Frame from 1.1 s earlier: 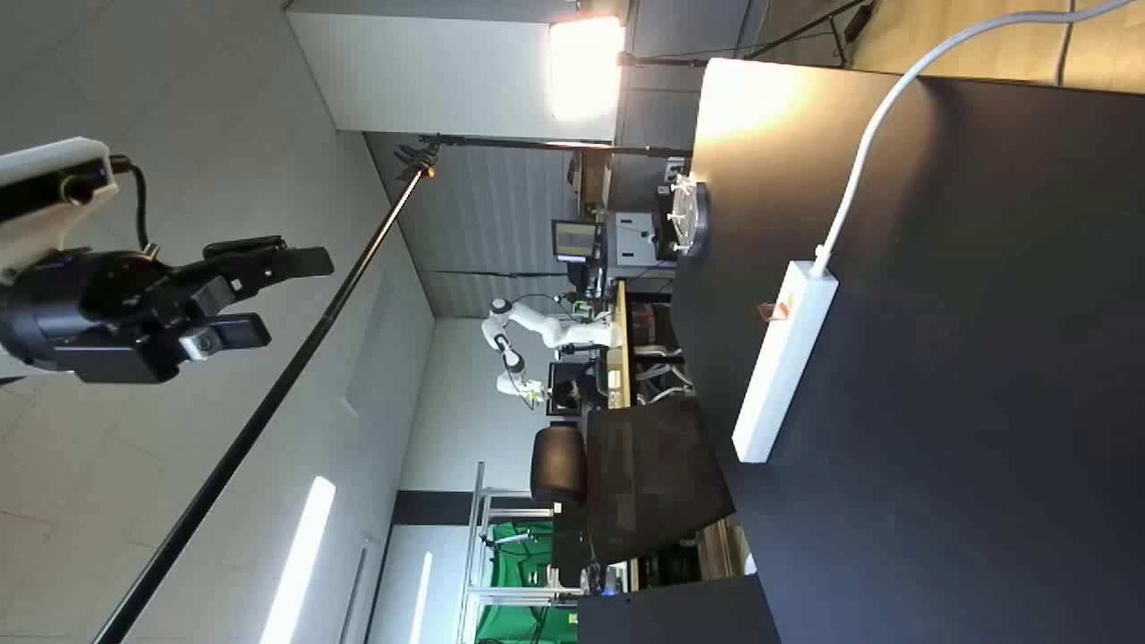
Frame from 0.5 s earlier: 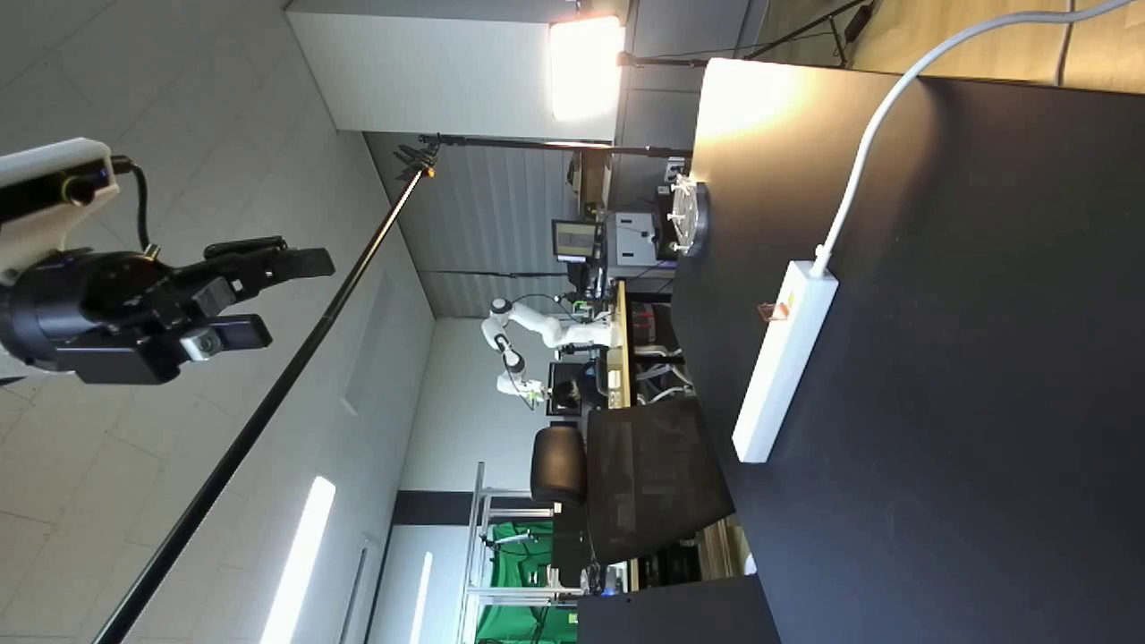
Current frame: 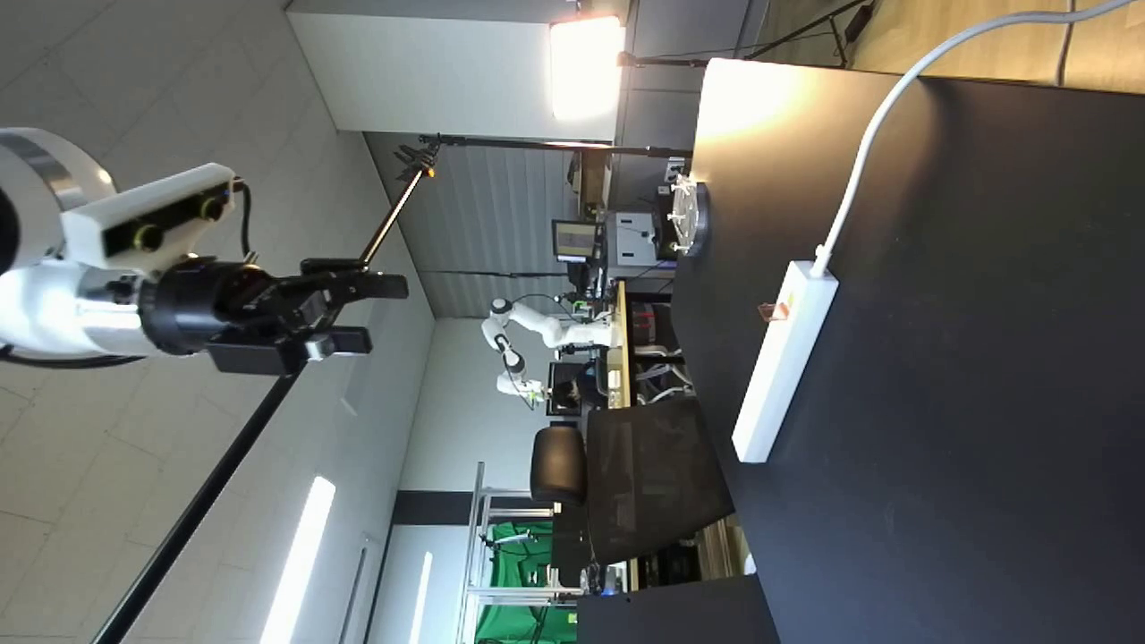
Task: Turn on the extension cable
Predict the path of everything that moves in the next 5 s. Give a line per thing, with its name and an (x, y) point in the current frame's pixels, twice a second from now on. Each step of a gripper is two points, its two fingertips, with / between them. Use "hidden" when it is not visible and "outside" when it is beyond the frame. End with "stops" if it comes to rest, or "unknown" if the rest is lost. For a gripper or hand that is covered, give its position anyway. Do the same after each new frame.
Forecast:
black robot gripper: (404, 288)/(369, 340) (523, 293)/(516, 314) (589, 292)/(585, 299) (589, 295)/(585, 299) (615, 295)/(612, 299) (684, 282)/(680, 285) (747, 271)/(744, 274) (780, 278)/(777, 282) (787, 295)/(783, 297) stops

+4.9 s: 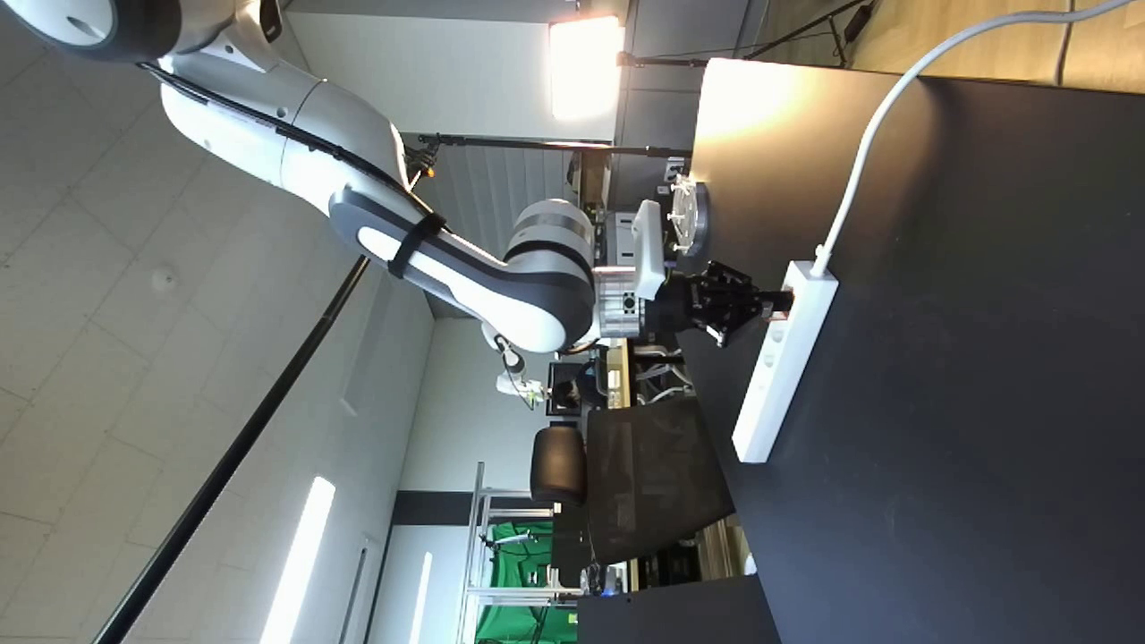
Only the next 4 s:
black robot gripper: (793, 301)/(789, 302) (791, 300)/(787, 302) (790, 299)/(786, 301) (791, 301)/(787, 302) (793, 302)/(789, 302) (777, 308)/(773, 307) (761, 314)/(758, 311) (715, 303)/(712, 309) (649, 281)/(646, 302)

